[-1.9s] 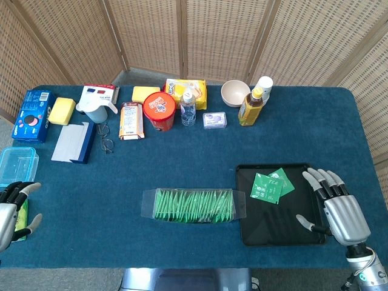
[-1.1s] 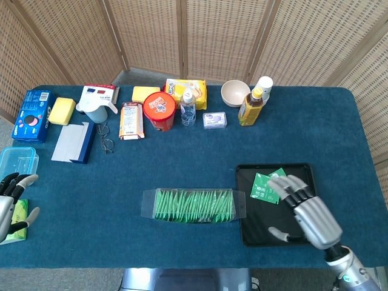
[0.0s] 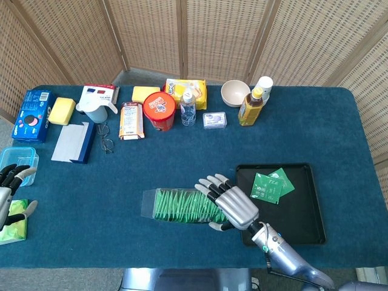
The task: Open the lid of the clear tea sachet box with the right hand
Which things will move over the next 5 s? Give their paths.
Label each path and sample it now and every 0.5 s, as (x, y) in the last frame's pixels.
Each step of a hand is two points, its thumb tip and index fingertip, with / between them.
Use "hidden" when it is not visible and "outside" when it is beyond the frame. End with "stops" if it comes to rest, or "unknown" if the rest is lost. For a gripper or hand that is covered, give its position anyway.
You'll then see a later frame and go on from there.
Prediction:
clear tea sachet box: (194, 206) (194, 206) (194, 205) (194, 203) (195, 199) (199, 194) (199, 189) stops
right robot hand: (210, 224)/(195, 186) (202, 217)/(191, 186) (202, 198)/(195, 182) (202, 187)/(198, 179) (201, 176)/(199, 172) (204, 168)/(201, 163) (208, 166)/(199, 151) (207, 176)/(190, 144) (204, 190)/(182, 155) (212, 204)/(185, 176) (209, 208)/(183, 188)

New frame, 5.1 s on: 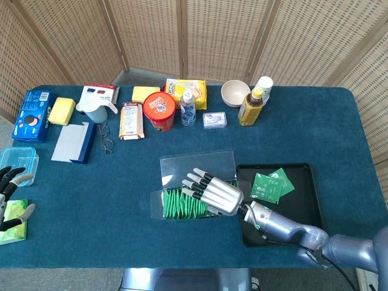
green tea sachet: (195, 202) (195, 202) (192, 202) (190, 201) (189, 201) (189, 201) (188, 201) (188, 201) (188, 201) (186, 201) (191, 199)
right robot hand: (208, 209)/(182, 190) (203, 208)/(184, 193) (200, 207)/(182, 192) (197, 206)/(184, 193) (195, 206)/(184, 193) (195, 206)/(183, 194) (191, 203)/(181, 192) (188, 201)/(179, 191) (186, 199)/(179, 192) (184, 198)/(178, 194) (188, 193)/(183, 189)

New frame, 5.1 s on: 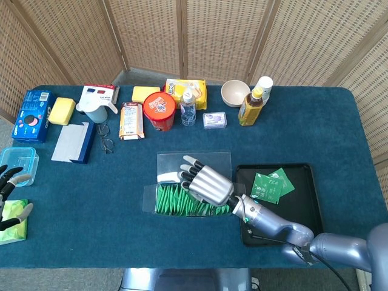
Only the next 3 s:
green tea sachet: (192, 199) (213, 192) (253, 179) (274, 181) (268, 188) (259, 195) (259, 198)
left robot hand: (32, 204)/(30, 176) (32, 204)/(30, 175) (34, 206)/(32, 177) (34, 208)/(33, 179) (33, 209)/(32, 180) (31, 214)/(29, 185) (32, 223)/(30, 195)
right robot hand: (189, 192)/(184, 187) (209, 181)/(203, 176) (252, 168)/(248, 163) (273, 171)/(270, 166) (277, 177)/(270, 163) (290, 176)/(283, 149) (318, 189)/(317, 160)

